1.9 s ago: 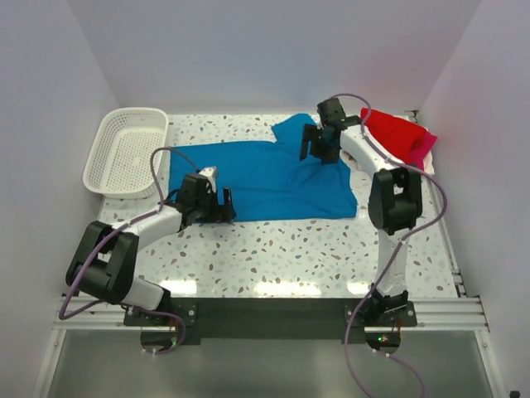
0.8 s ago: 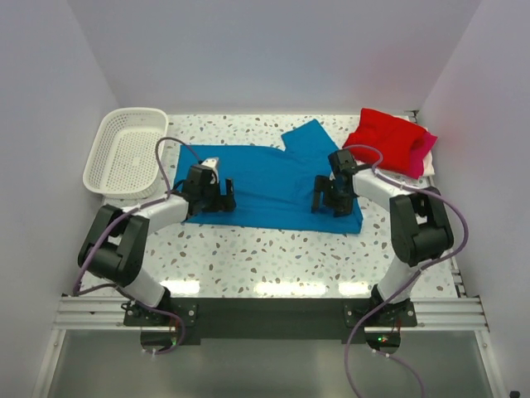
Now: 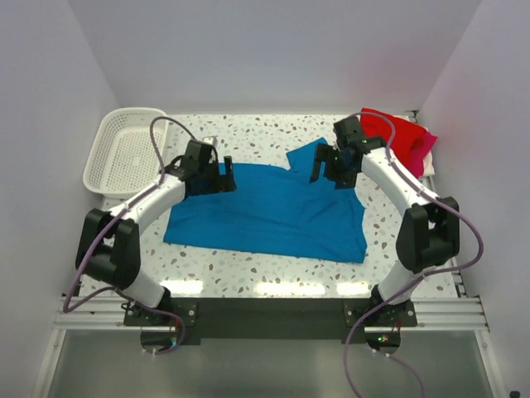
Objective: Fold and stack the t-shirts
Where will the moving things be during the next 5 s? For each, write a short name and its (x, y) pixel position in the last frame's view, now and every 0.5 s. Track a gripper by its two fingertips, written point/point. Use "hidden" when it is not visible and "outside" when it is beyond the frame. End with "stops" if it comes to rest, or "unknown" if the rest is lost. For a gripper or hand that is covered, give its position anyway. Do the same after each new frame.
blue t-shirt: (272, 208) (272, 208) (272, 216) (272, 222) stops
robot's left gripper: (209, 191)/(235, 188) (209, 194)/(233, 191) (208, 198)/(232, 196) (206, 203)/(230, 200) (202, 181)/(227, 177) (196, 187)/(221, 183) (194, 186)/(220, 182) (191, 189)/(217, 185) (187, 169)/(212, 164) (179, 167)/(201, 163) (184, 164)/(197, 162)
robot's right gripper: (311, 182)/(334, 187) (305, 197)/(327, 202) (310, 208)/(332, 213) (315, 215)/(338, 220) (309, 152)/(331, 155) (311, 145)/(330, 146) (316, 151)/(333, 152) (320, 153)/(330, 154) (328, 162)/(328, 162) (329, 170)/(329, 170) (328, 170)/(328, 170)

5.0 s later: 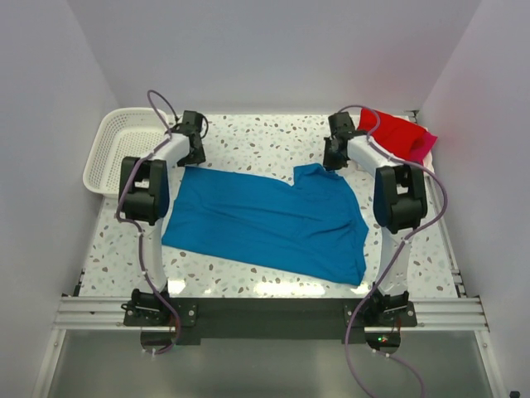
blue t-shirt: (272, 223) (272, 223) (272, 223) (272, 222) (270, 227) (268, 235) (266, 238) stops
robot's left gripper: (185, 165)/(197, 162) (183, 166)/(193, 163) (189, 165)/(190, 165) (189, 167)/(189, 167) (183, 171)/(183, 171) (176, 179)/(176, 179) (171, 194)/(173, 193) (163, 201)/(187, 194) (180, 197)/(203, 191) (184, 204)/(206, 198) (184, 203)/(206, 197)
robot's right gripper: (328, 169)/(328, 169) (328, 168)/(328, 168) (328, 168)/(328, 168) (335, 157)/(335, 157) (350, 189)/(350, 189) (356, 224)/(356, 224) (356, 243)/(356, 243) (344, 242)/(357, 244) (345, 224)/(357, 228) (350, 223)/(361, 227) (353, 230)/(361, 232)

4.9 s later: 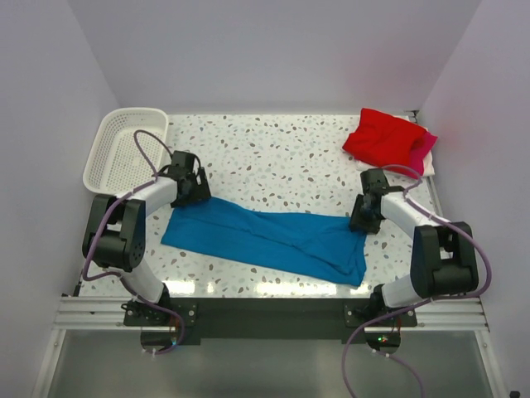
blue t-shirt: (266, 240) (267, 239) (275, 233) (282, 229) stops
robot's left gripper: (184, 203)/(207, 197) (183, 203)/(206, 197) (183, 205)/(205, 199) (179, 200)/(205, 193) (177, 211)/(197, 205) (178, 215)/(197, 210) stops
robot's right gripper: (353, 229)/(363, 232) (360, 229)/(360, 229) (371, 220)/(371, 220) (370, 201)/(379, 204) (343, 202)/(354, 205) (327, 218)/(338, 221) (326, 222)/(331, 223) (326, 221)/(327, 221) (323, 240)/(325, 240) (316, 246)/(329, 247) (323, 231)/(337, 233)

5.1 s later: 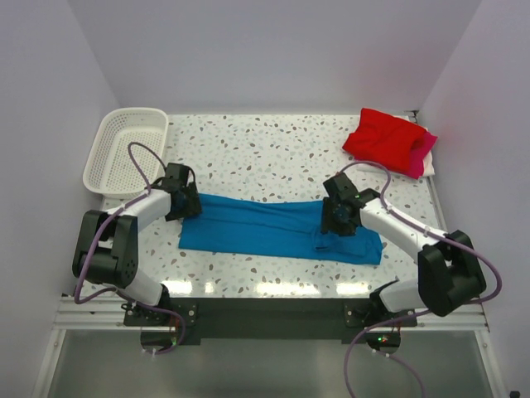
robot's left gripper: (178, 217)/(197, 213) (179, 217)/(197, 212) (179, 217)/(197, 212) (179, 217)/(197, 212) (179, 217)/(197, 212) (179, 217)/(197, 212) (181, 209)/(198, 204) (186, 208)/(194, 206) (189, 212)/(190, 212) (188, 212)/(188, 212) (186, 217)/(186, 217)
robot's right gripper: (324, 232)/(338, 234) (331, 248)/(345, 250) (328, 254)/(343, 256) (331, 224)/(346, 226) (336, 249)/(351, 252) (333, 254)/(347, 257) (327, 227)/(341, 230) (328, 224)/(343, 227) (331, 222)/(345, 226) stops

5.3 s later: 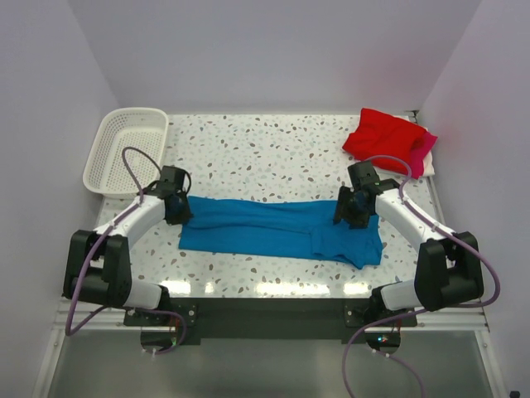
blue t-shirt: (283, 230) (283, 230) (283, 231) (283, 228) (272, 217) (256, 206) (253, 208) (253, 206) (257, 202) (264, 200) (264, 200)
robot's left gripper: (185, 221)/(185, 221) (184, 228)/(185, 228) (169, 219)/(195, 211) (205, 216)/(230, 213) (201, 222)/(227, 218) (197, 242)/(224, 238) (202, 235)/(229, 231) (206, 242)/(232, 240) (227, 251)/(249, 249) (268, 252)/(288, 256) (257, 240)/(279, 247)
robot's right gripper: (335, 222)/(349, 226) (336, 224)/(350, 228) (337, 224)/(351, 228) (334, 226)/(348, 230) (328, 202)/(341, 205) (293, 160)/(306, 162) (293, 168)/(311, 172) (288, 177)/(305, 179) (279, 157)/(296, 160) (281, 142)/(298, 148) (291, 135)/(309, 140)

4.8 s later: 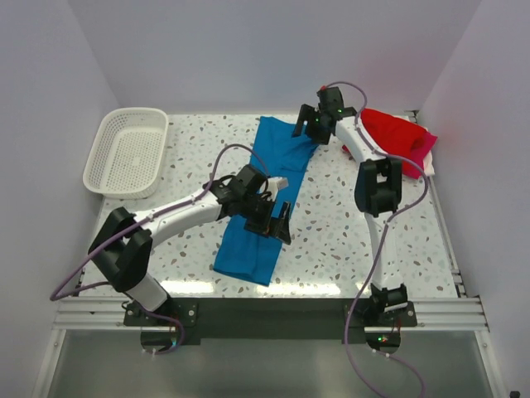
blue t-shirt: (264, 200) (264, 200) (273, 198) (279, 193) stops
robot's left gripper: (269, 236)/(290, 242) (249, 247)/(272, 256) (267, 251)/(287, 261) (277, 247)/(297, 258) (270, 217)/(294, 230) (234, 249)/(257, 259) (234, 256)/(254, 265) (237, 262)/(253, 269) (243, 265)/(251, 269) (247, 270)/(248, 270) (246, 253)/(246, 253)
robot's right gripper: (292, 136)/(309, 142) (277, 163)/(295, 166) (281, 179)/(299, 183) (282, 171)/(300, 175) (289, 169)/(308, 172) (303, 245)/(325, 247) (297, 264)/(316, 267) (293, 264)/(311, 267) (294, 268)/(306, 269) (298, 271)/(300, 271) (294, 261)/(294, 261)

